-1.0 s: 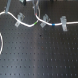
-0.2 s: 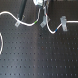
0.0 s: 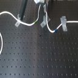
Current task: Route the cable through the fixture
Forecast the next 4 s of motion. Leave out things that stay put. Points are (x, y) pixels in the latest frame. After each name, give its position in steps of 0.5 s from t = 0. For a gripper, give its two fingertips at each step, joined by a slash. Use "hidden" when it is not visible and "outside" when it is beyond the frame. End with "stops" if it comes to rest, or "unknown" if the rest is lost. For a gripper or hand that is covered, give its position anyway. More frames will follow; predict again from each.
white cable with colored bands: (38, 19) (38, 17) (38, 18) (37, 19) (36, 19) (36, 19) (35, 19) (34, 19) (34, 19)
robot gripper: (45, 12)/(47, 12) (45, 8)/(47, 7) (45, 9)/(46, 9) (44, 10)/(45, 9) (43, 10)/(44, 9) (42, 11)/(43, 10) (41, 11)/(42, 10) (39, 11)/(40, 10) (37, 13)/(38, 12)

